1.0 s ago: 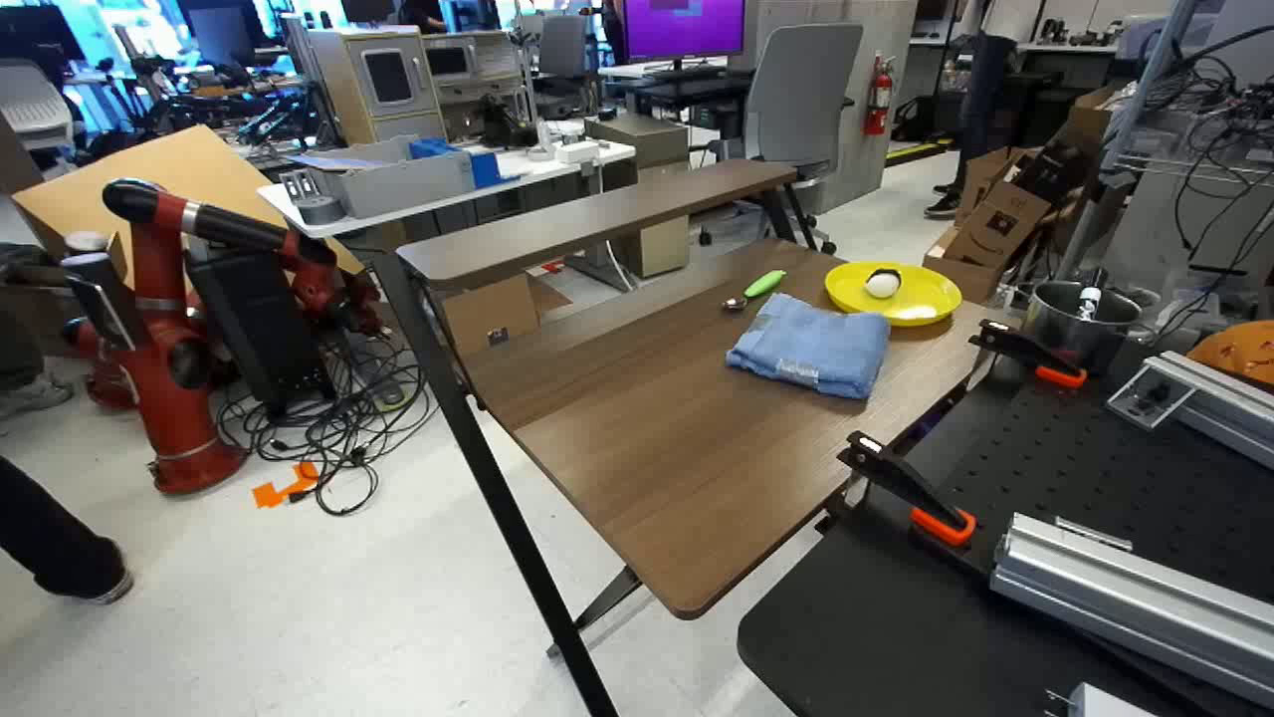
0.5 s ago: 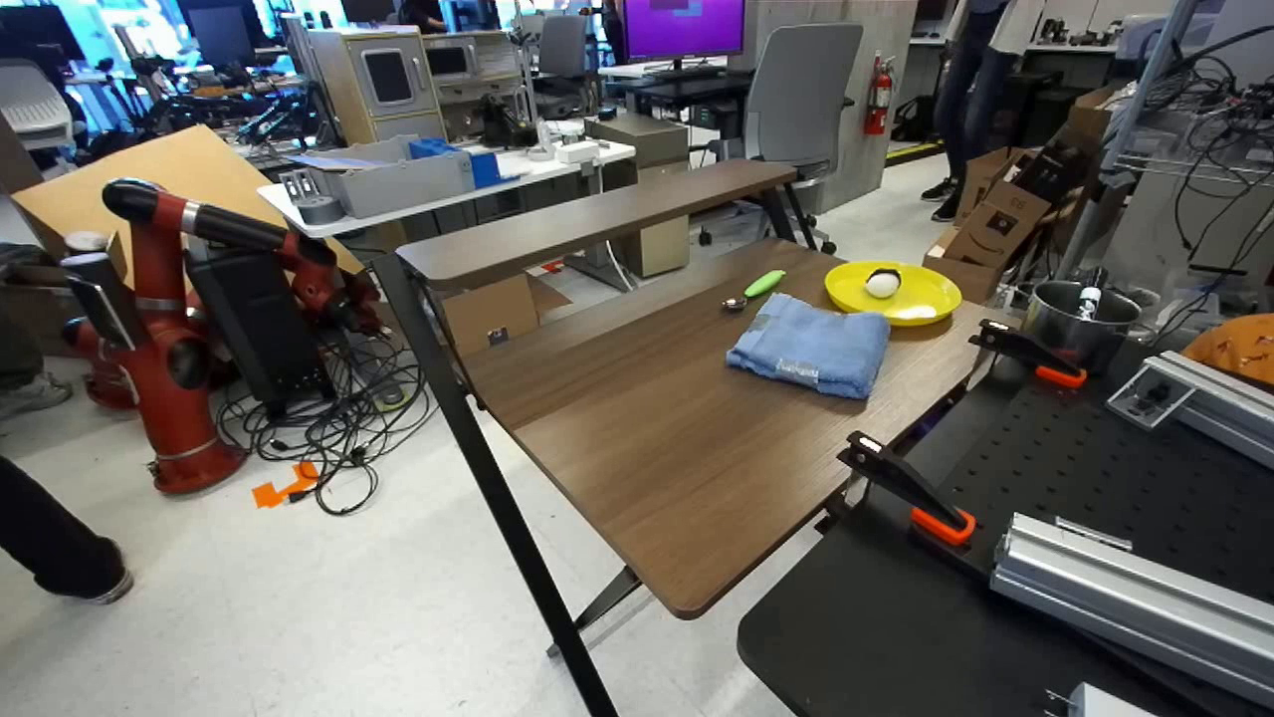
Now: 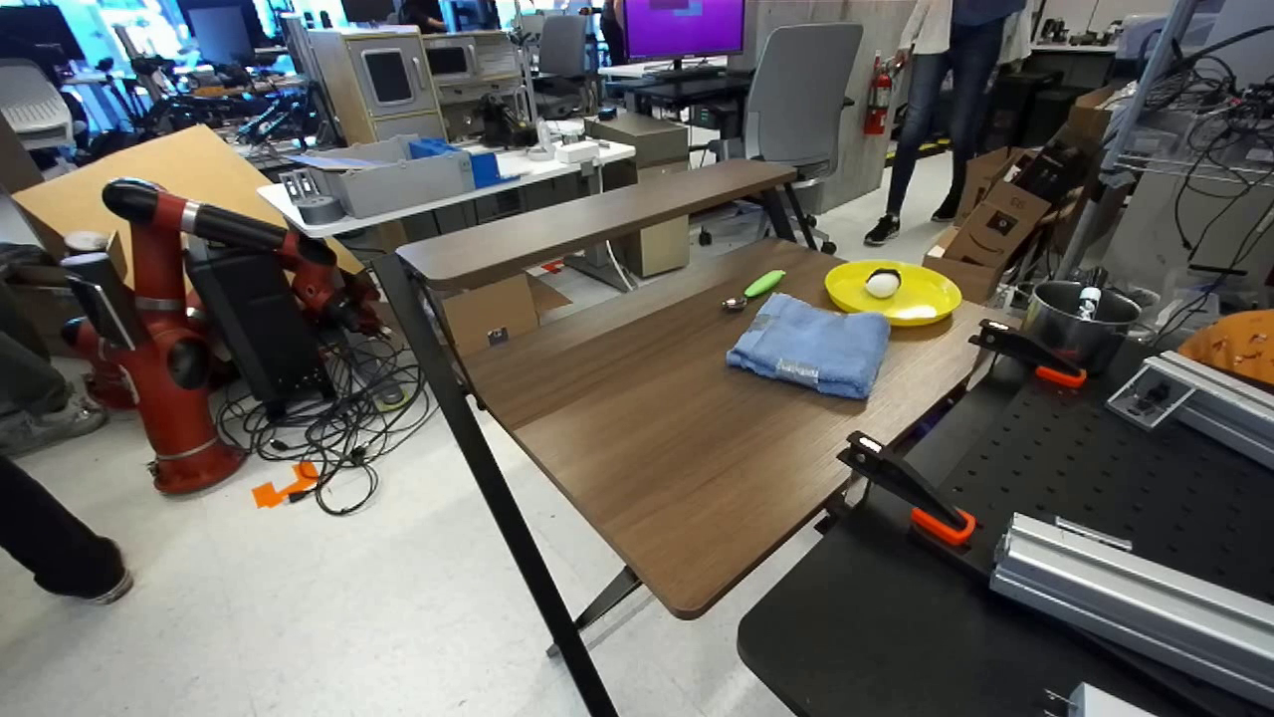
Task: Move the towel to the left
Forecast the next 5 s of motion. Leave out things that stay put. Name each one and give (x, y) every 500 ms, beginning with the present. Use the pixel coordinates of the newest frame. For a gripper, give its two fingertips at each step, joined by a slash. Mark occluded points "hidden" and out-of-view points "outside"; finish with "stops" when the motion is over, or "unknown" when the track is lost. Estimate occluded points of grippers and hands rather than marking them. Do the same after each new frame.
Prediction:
gripper: outside (911, 101)/(873, 94) (871, 199)/(824, 197) (841, 262)/(789, 266) (828, 326)/(771, 333) (818, 336)/(759, 345) (781, 325)/(721, 339) (799, 325)/(740, 339) (804, 323)/(744, 337) (822, 329)/(761, 344) (834, 338)/(772, 353)

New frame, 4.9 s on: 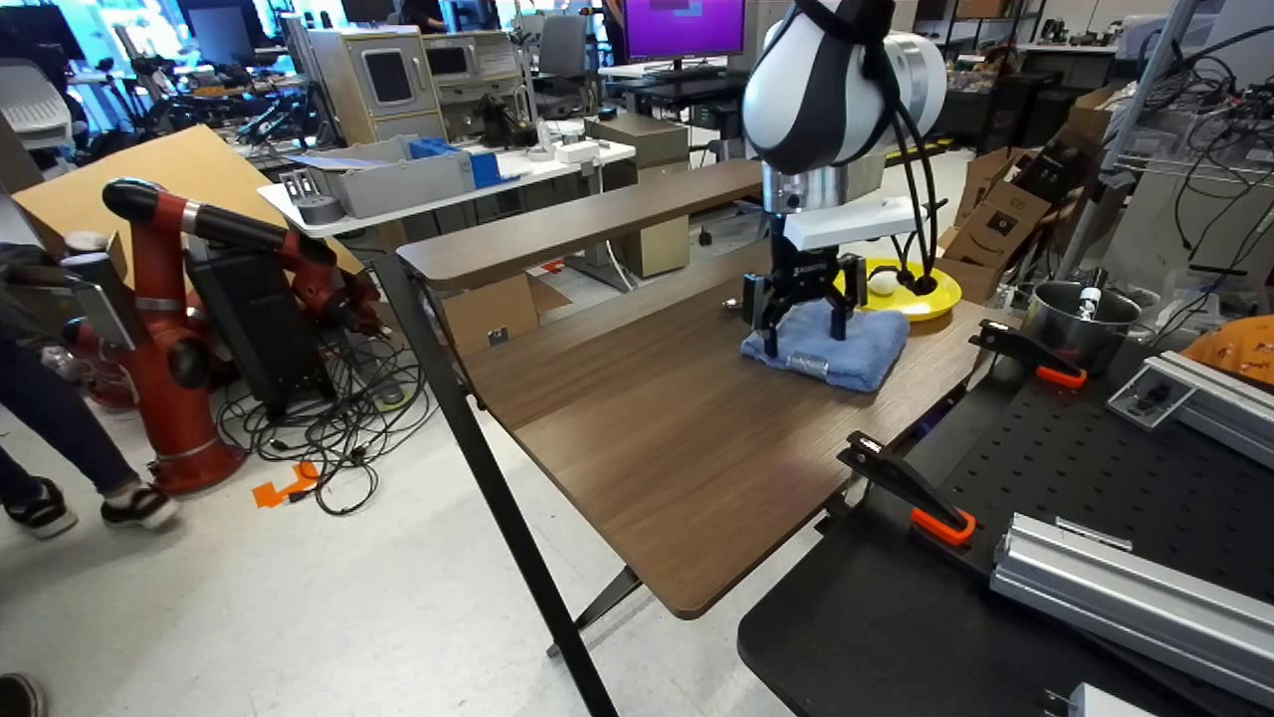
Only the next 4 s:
folded blue towel: (824, 343) (813, 340) (802, 337) (782, 337) (761, 340) (737, 344) (702, 351) (668, 357) (655, 360)
gripper: (837, 340)/(775, 355) (816, 337)/(756, 353) (795, 336)/(737, 353) (749, 335)/(694, 359) (731, 341)/(680, 372) (690, 348)/(643, 386) (650, 351)/(607, 395) (609, 359)/(571, 410) (577, 343)/(540, 393)

